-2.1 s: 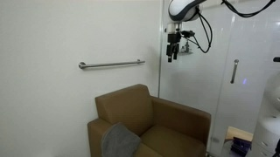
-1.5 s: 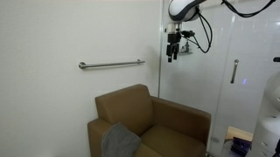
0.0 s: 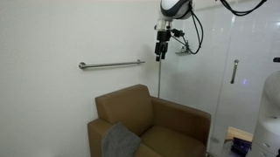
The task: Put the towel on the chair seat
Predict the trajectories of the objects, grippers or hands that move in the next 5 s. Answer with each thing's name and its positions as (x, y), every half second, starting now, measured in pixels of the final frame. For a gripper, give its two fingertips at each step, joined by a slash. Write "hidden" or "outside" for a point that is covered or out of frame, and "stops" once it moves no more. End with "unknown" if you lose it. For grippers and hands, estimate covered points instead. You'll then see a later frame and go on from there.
gripper: (163, 59)/(158, 61) (144, 55)/(139, 57) (137, 53)/(131, 54) (130, 52)/(125, 53) (131, 54)/(124, 55) (126, 57)/(115, 58) (123, 63)/(111, 65) (125, 72)/(113, 75) (128, 81)/(117, 85) (129, 81)/(117, 86) (128, 92)/(116, 98)

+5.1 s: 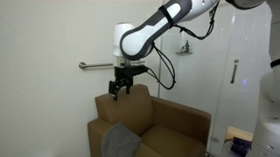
gripper: (128, 94)/(116, 100) (127, 105)/(115, 111) (127, 114)/(116, 122) (130, 124)/(119, 133) (131, 128)/(120, 136) (134, 131)/(122, 140) (135, 136)/(123, 146) (136, 140)/(126, 149) (133, 144)/(129, 148) (132, 146)/(130, 147) (133, 146)/(132, 148)

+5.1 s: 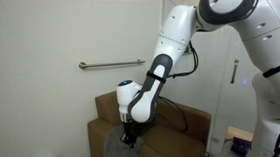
gray towel: (122, 144) (122, 144) (120, 142) (119, 140) (118, 138) (118, 137) (120, 135) (123, 128) (128, 121) (136, 117) (146, 115)
gripper: (134, 145)/(133, 147) (133, 140)/(132, 142) (129, 136)/(128, 137) (125, 130)/(124, 131) (124, 123)/(123, 124) (124, 124)/(123, 125) (126, 122)/(125, 123) (130, 115)/(129, 116) (136, 109)/(135, 109) (142, 107)/(141, 107) (151, 106)/(150, 106)

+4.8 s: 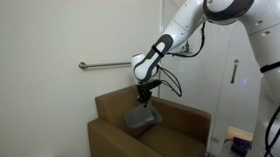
gray towel: (142, 116) (152, 114) (157, 111) (158, 113) (160, 118) (160, 120) (160, 141) stops
gripper: (147, 106)/(146, 107) (157, 104)/(156, 104) (163, 102)/(162, 103) (164, 106)/(163, 107) (166, 111)/(164, 111) (166, 111)/(165, 112) (168, 110)/(163, 112) (170, 108)/(161, 112) (169, 111)/(160, 115) (166, 115)/(156, 119) (162, 115)/(154, 119)

